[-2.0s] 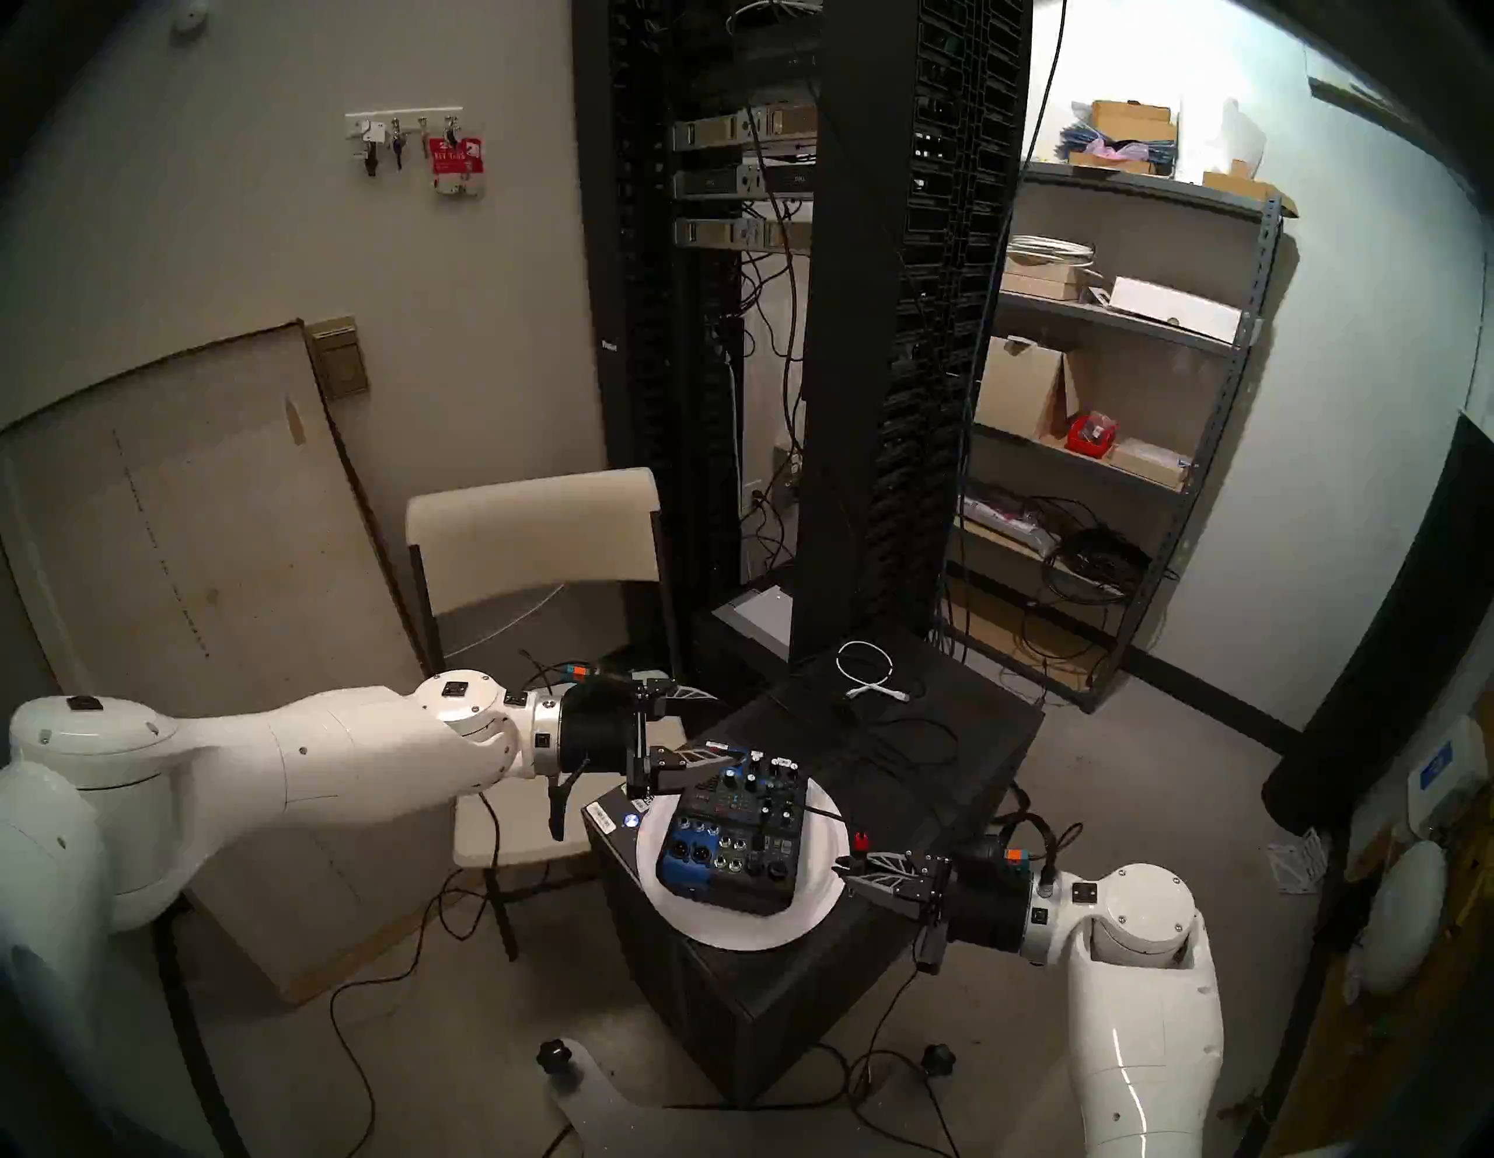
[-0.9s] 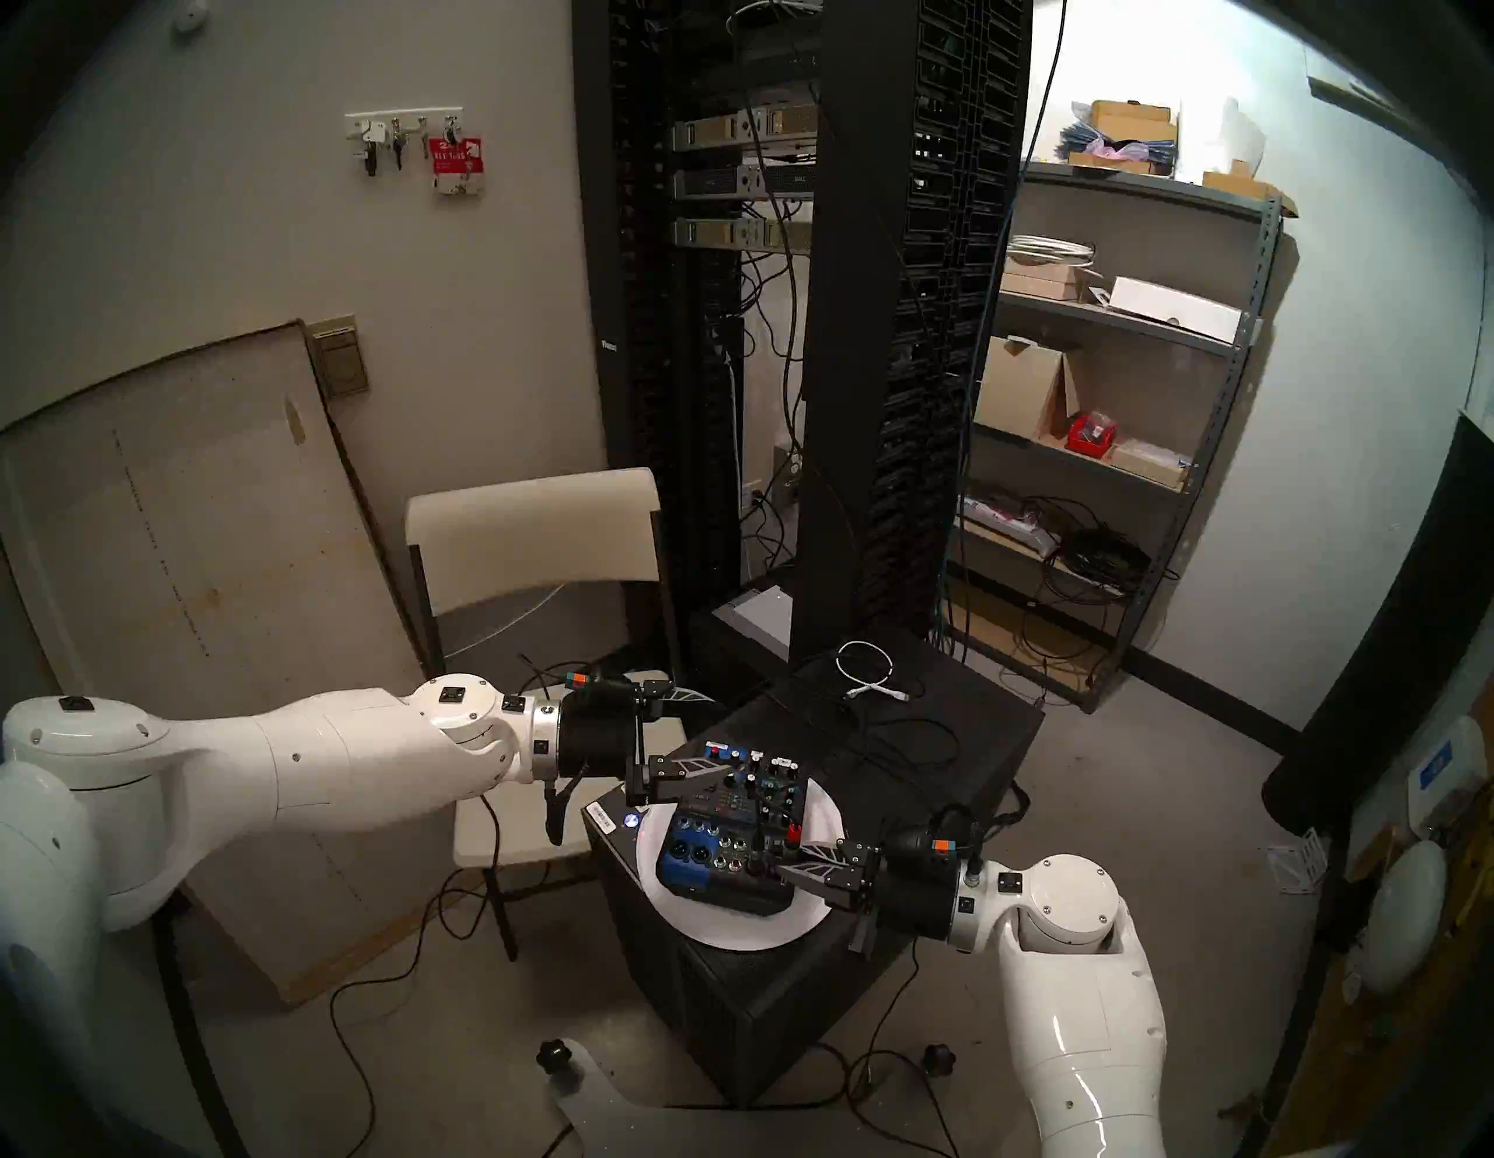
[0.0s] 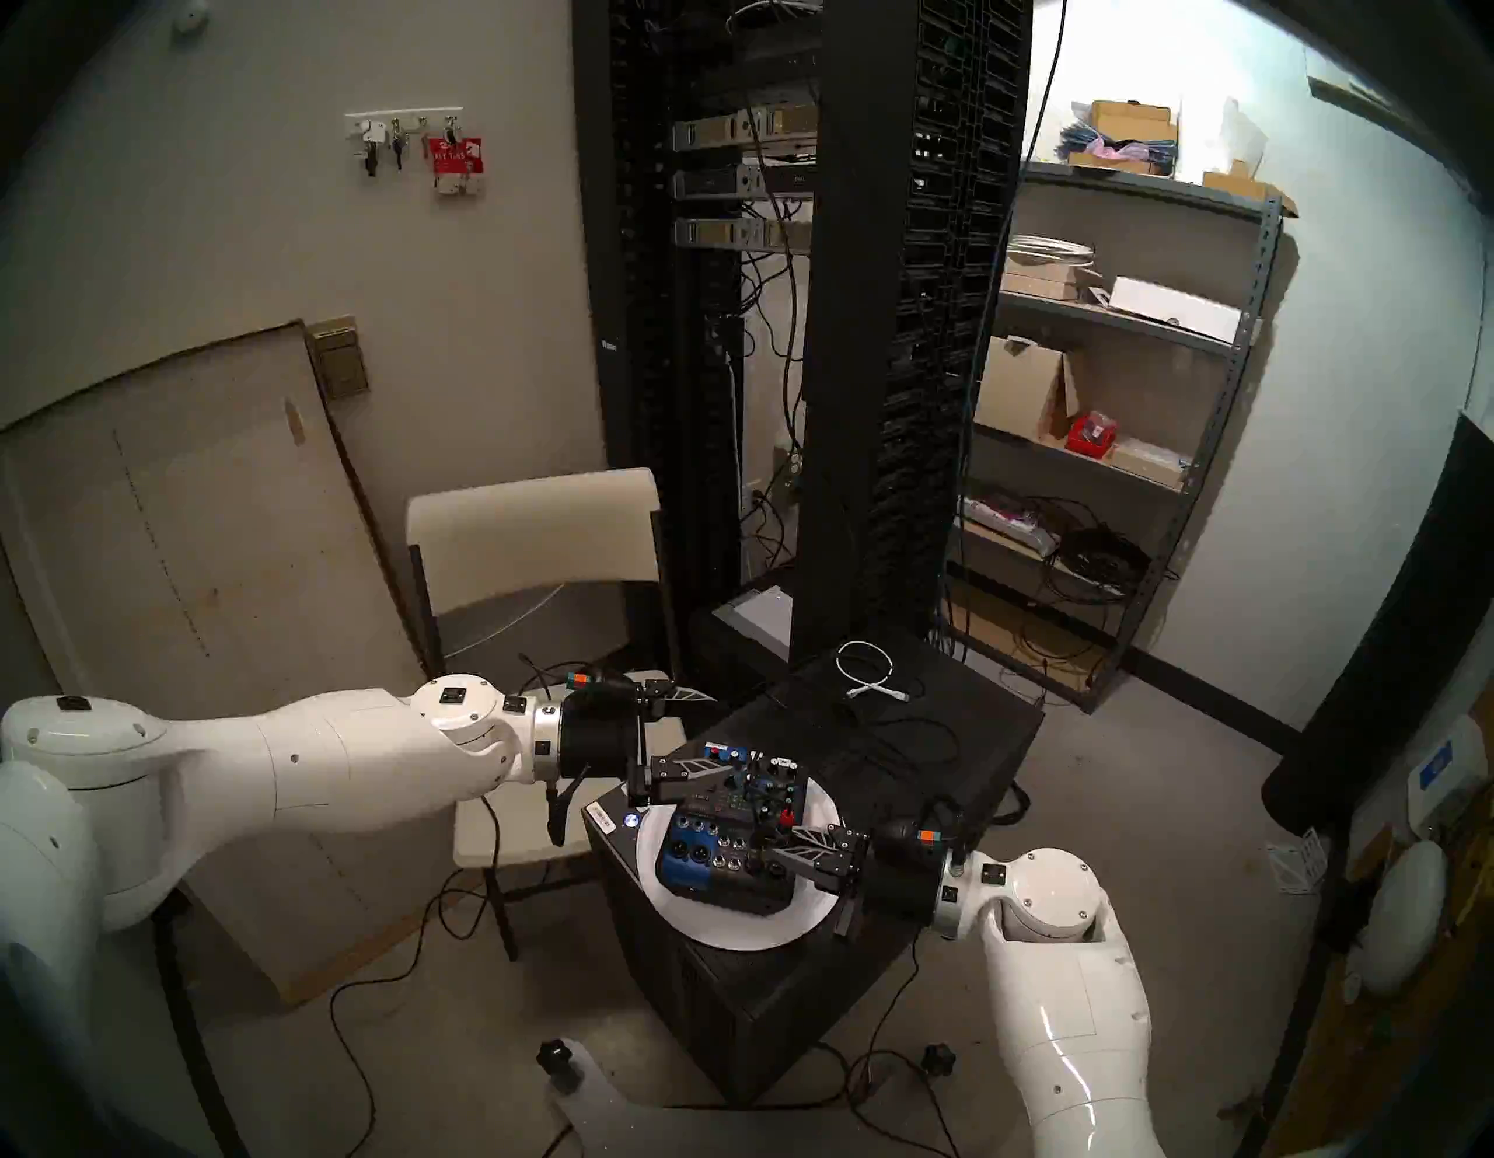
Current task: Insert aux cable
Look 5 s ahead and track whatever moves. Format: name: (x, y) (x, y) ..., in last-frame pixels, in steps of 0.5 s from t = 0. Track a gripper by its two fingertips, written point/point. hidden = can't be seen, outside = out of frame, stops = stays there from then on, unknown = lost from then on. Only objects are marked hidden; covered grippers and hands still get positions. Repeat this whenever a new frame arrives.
robot's left gripper: (728, 709)/(740, 759) (727, 709)/(740, 760) (728, 709)/(740, 761) (743, 705)/(753, 763) (745, 752)/(752, 819) (752, 763)/(761, 831) (759, 794)/(761, 810) (751, 769)/(763, 828) (739, 791)/(752, 850) (746, 812)/(759, 867) (758, 804)/(769, 842)

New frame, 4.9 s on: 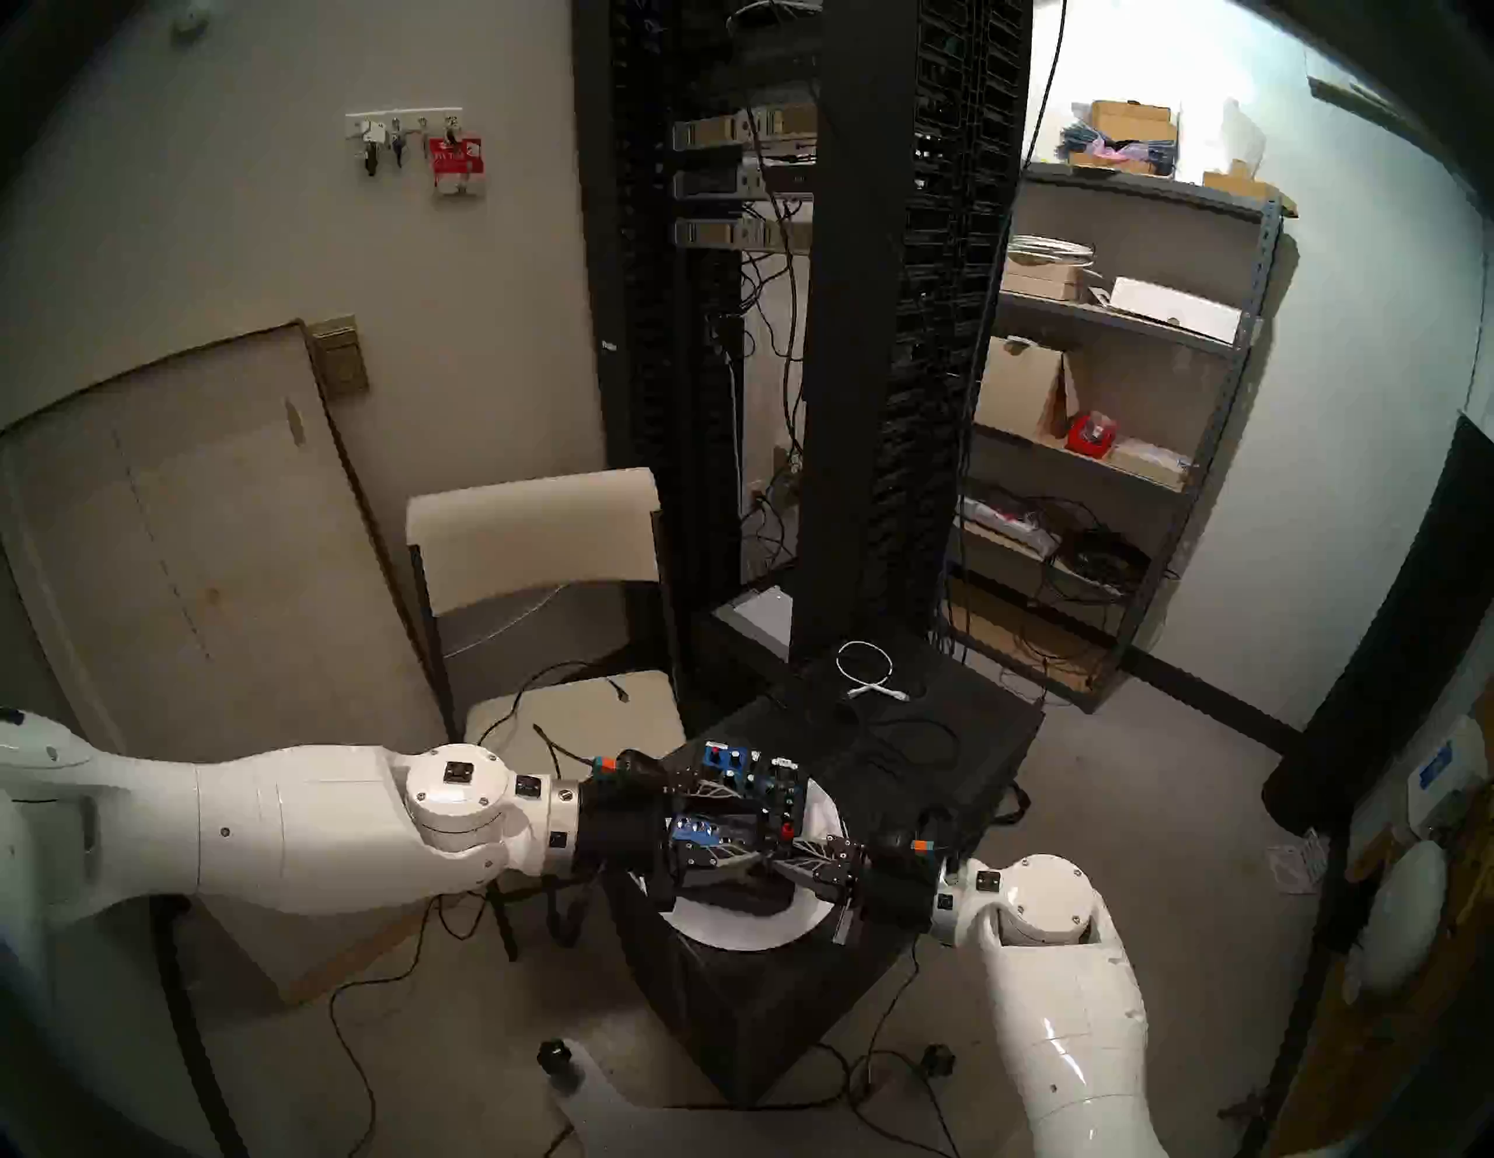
robot's left gripper: (754, 806)/(766, 845) (767, 799)/(780, 843) (789, 803)/(800, 845) (791, 816)/(798, 840) (791, 815)/(795, 829) (791, 824)/(792, 828) stops
robot's right gripper: (770, 846)/(768, 850) (770, 846)/(768, 850) (770, 846)/(768, 850) (770, 846)/(768, 850) (770, 846)/(768, 850) (769, 847)/(768, 851) (769, 847)/(767, 850) (777, 840)/(771, 852) (780, 831)/(772, 850) (783, 824)/(774, 845) (790, 820)/(781, 842)

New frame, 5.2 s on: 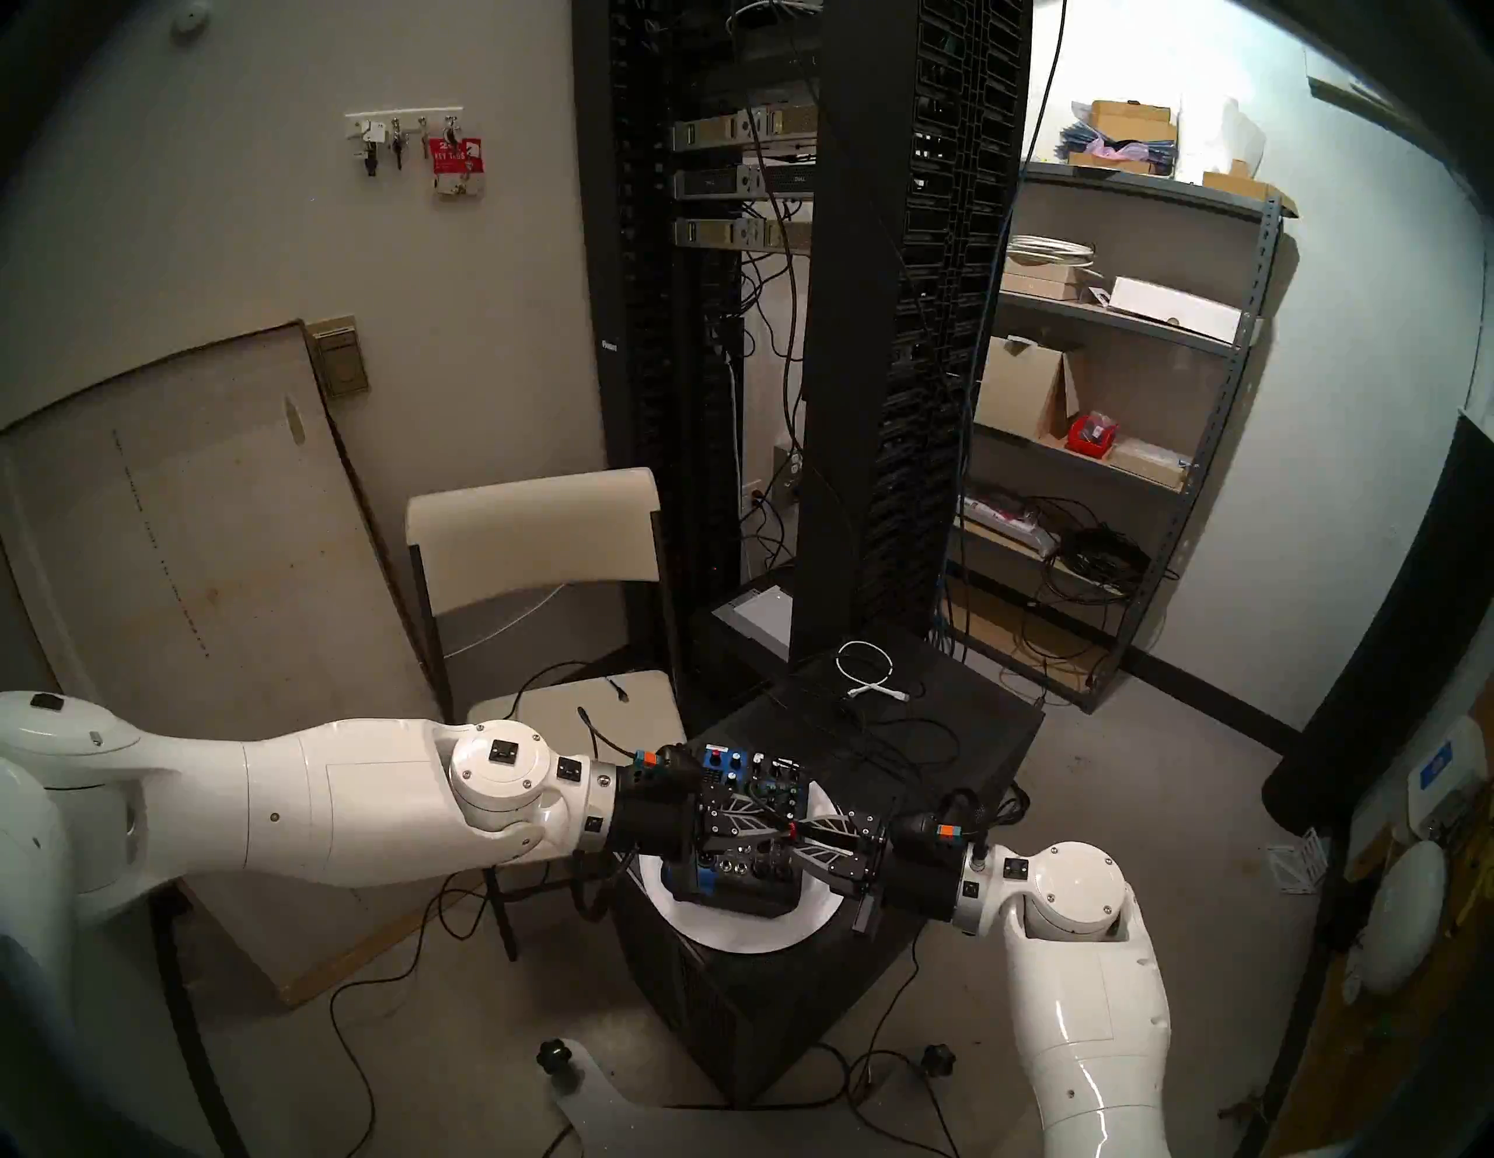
robot's left gripper: (782, 821)/(783, 824) (782, 823)/(783, 825) (784, 829)/(784, 831) (779, 840)/(779, 843) (776, 841)/(776, 843) (775, 842)/(775, 844) (775, 843)/(775, 846) (771, 851)/(771, 853) (762, 852)/(762, 854) (756, 846)/(756, 849) (733, 838)/(733, 840)
robot's right gripper: (789, 820)/(779, 841) (785, 831)/(783, 836) (784, 836)/(782, 840) (781, 849)/(779, 854) (780, 853)/(778, 858) (778, 855)/(777, 860) (778, 853)/(777, 858) stops

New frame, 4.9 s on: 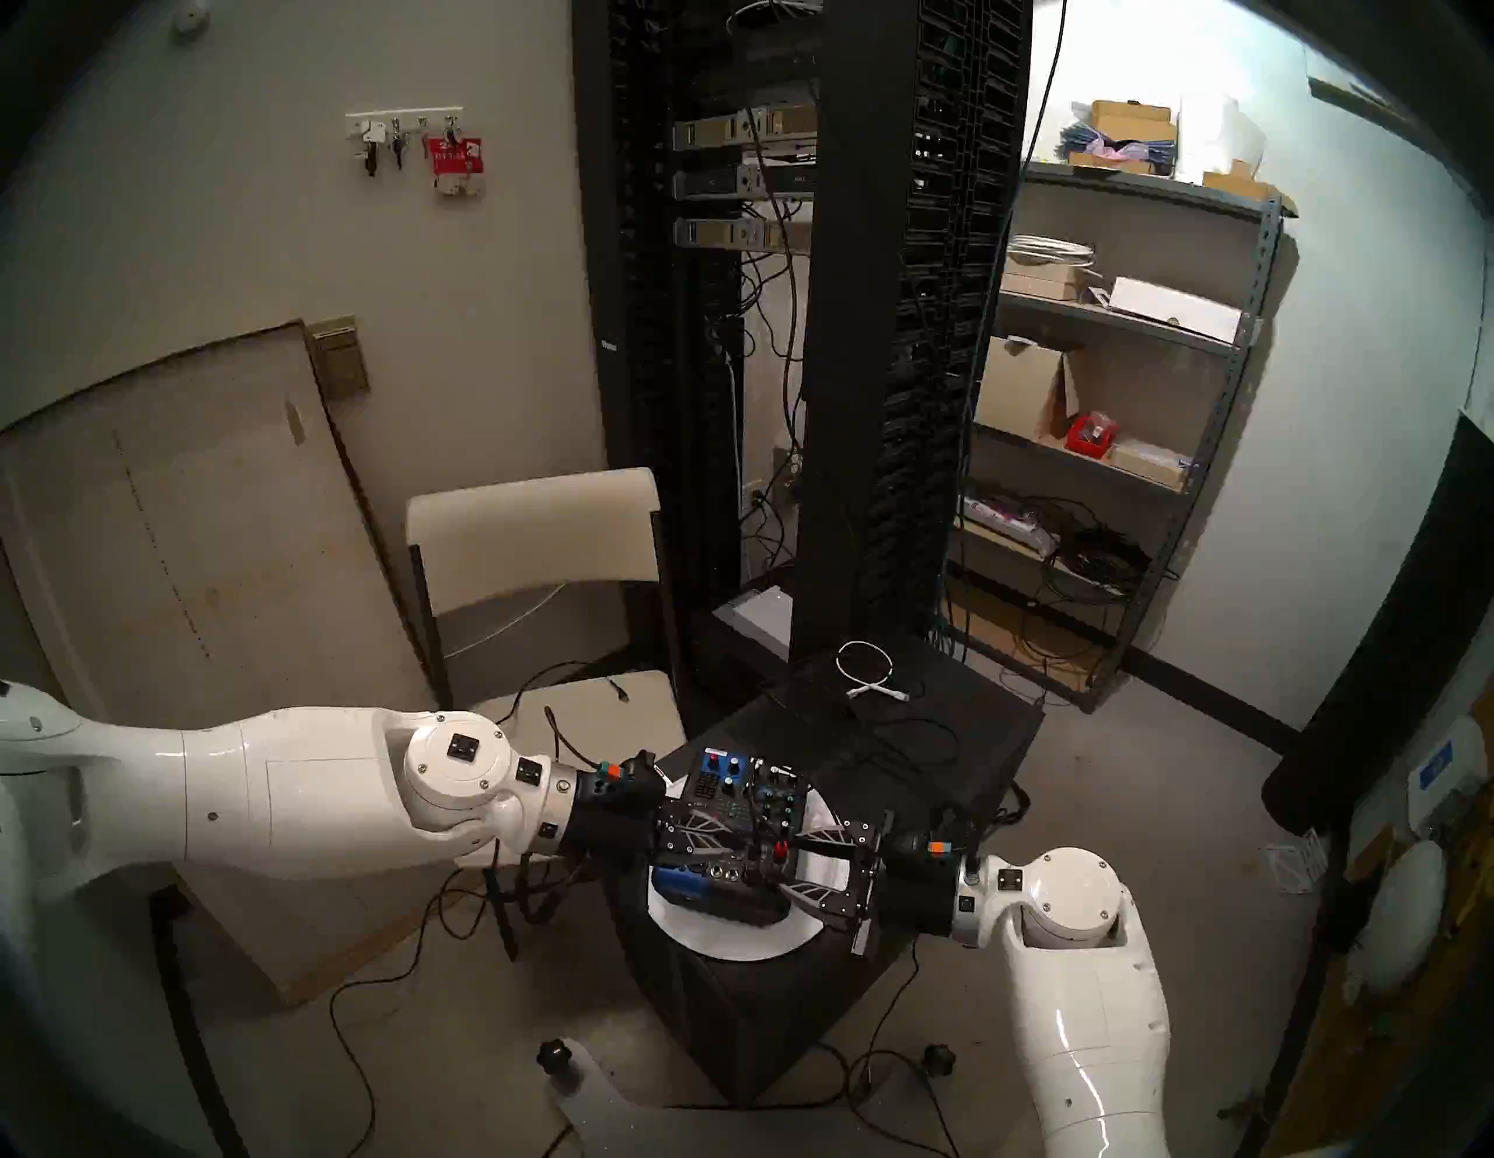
robot's left gripper: (737, 841)/(737, 843) (720, 826)/(720, 829) (695, 790)/(696, 792) (701, 763)/(702, 765) stops
robot's right gripper: (782, 846)/(775, 866) (801, 822)/(781, 876) (849, 802)/(823, 859) (883, 782)/(855, 835) (843, 802)/(829, 835) (821, 824)/(812, 851) (801, 825)/(788, 864) (790, 822)/(777, 864) (780, 828)/(769, 862) stops

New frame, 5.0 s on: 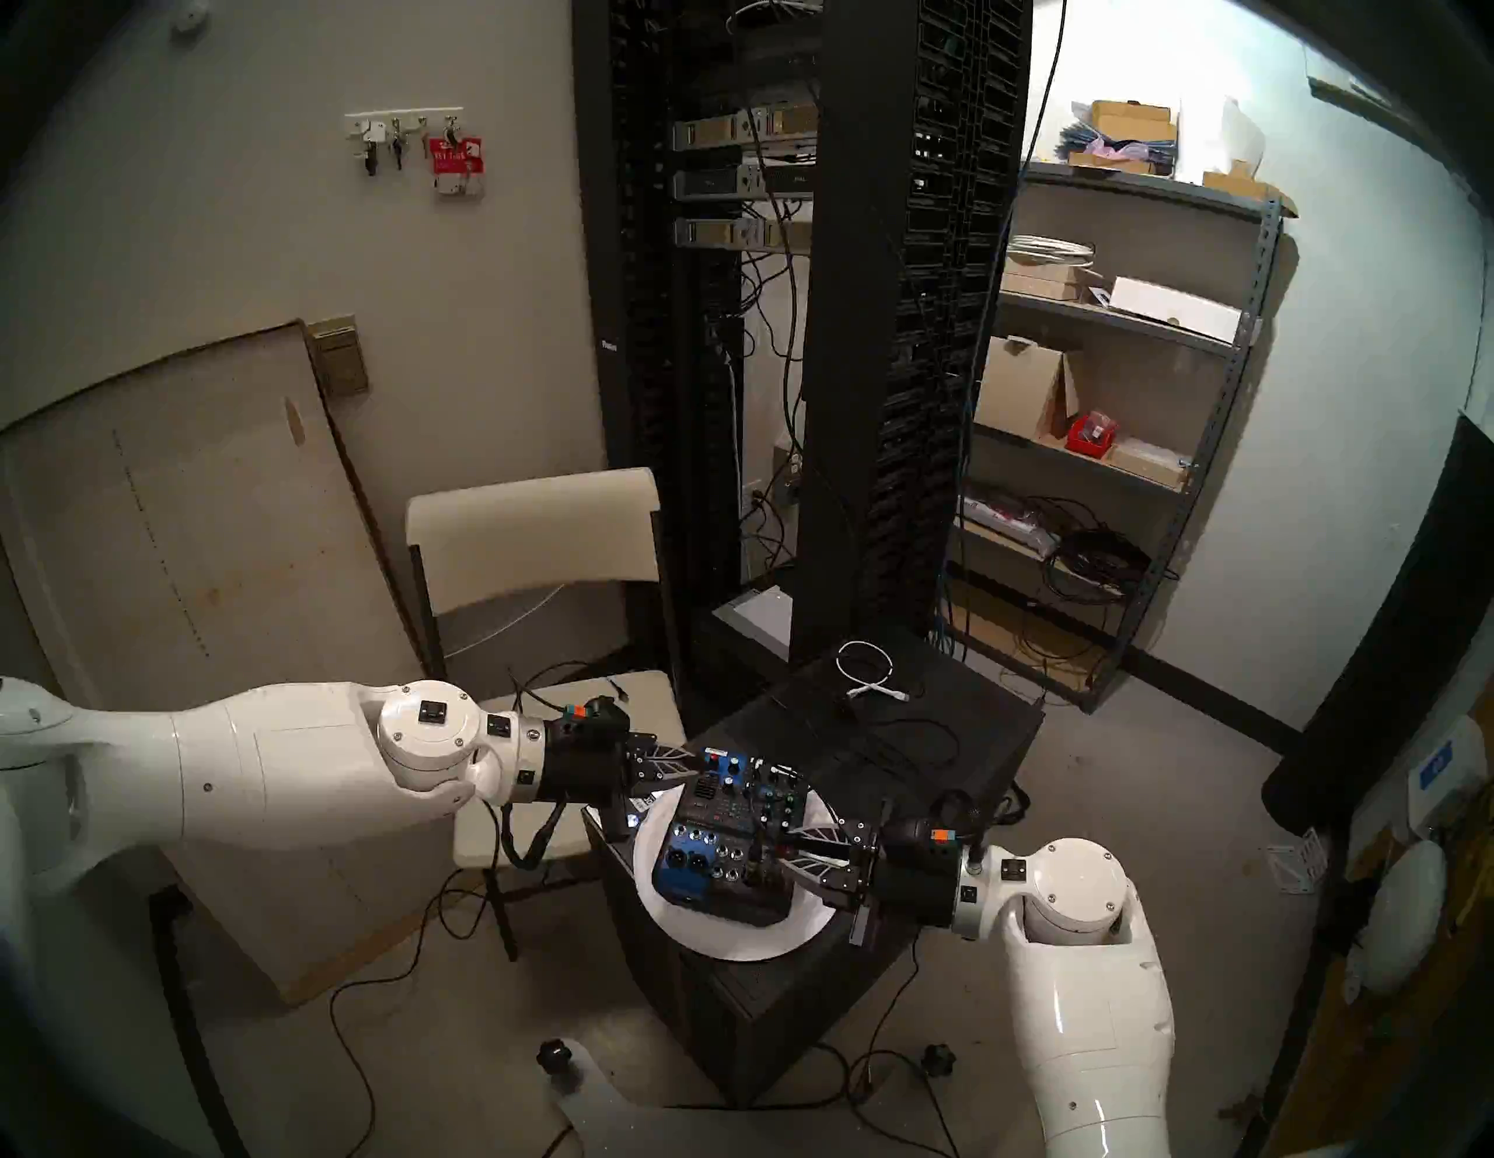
robot's left gripper: (703, 764)/(703, 767) (703, 765)/(704, 767) (712, 807)/(713, 810) (734, 839)/(734, 842) (740, 851)/(740, 853) (742, 864)/(742, 867) (740, 853)/(740, 856) (744, 859)/(744, 861) (742, 862)/(742, 865) (754, 863)/(754, 865) (756, 859)/(756, 862)

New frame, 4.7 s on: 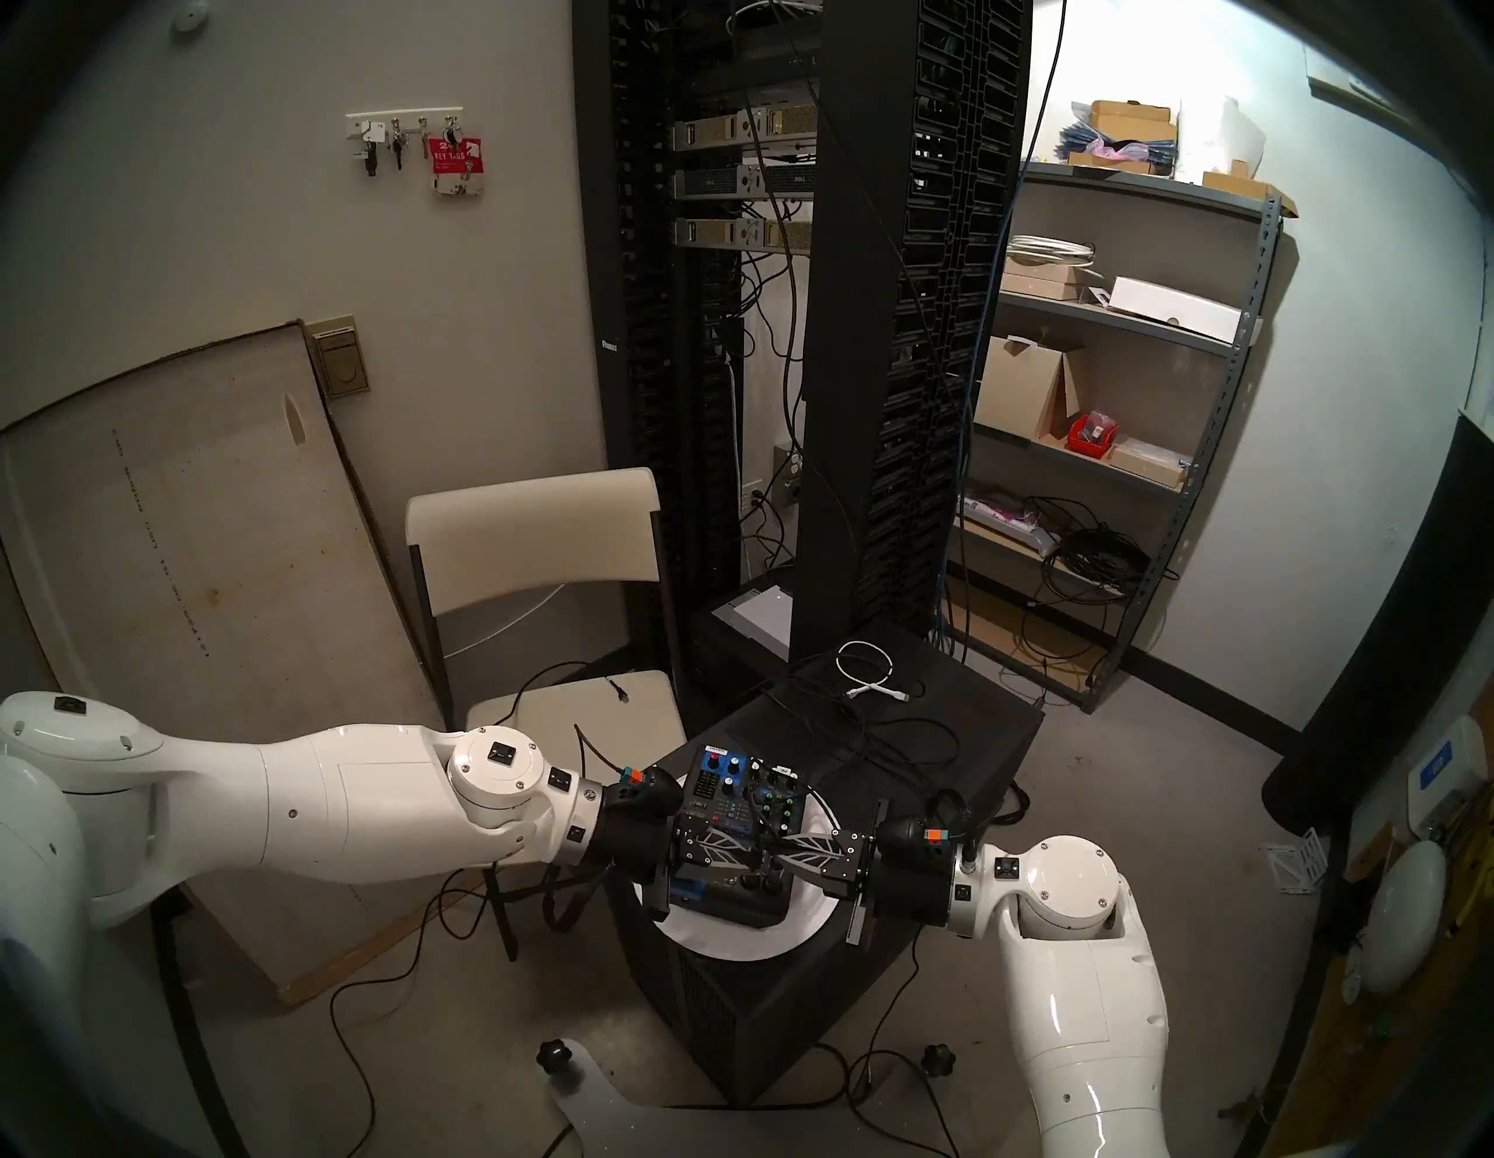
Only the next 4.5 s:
robot's left gripper: (753, 859)/(754, 861) (757, 861)/(757, 864) (758, 863)/(758, 865) (751, 861)/(752, 863) (750, 859)/(750, 861) (748, 839)/(748, 841) (738, 822)/(738, 824) (721, 796)/(721, 798) (710, 777)/(710, 780) (713, 772)/(714, 777)
robot's right gripper: (772, 845)/(771, 848) (773, 849)/(772, 852) (771, 852)/(771, 854) (767, 853)/(766, 856) (768, 855)/(767, 858) (773, 850)/(765, 874) (792, 842)/(774, 894) (816, 822)/(796, 873) (839, 807)/(818, 857) (840, 801)/(813, 862)

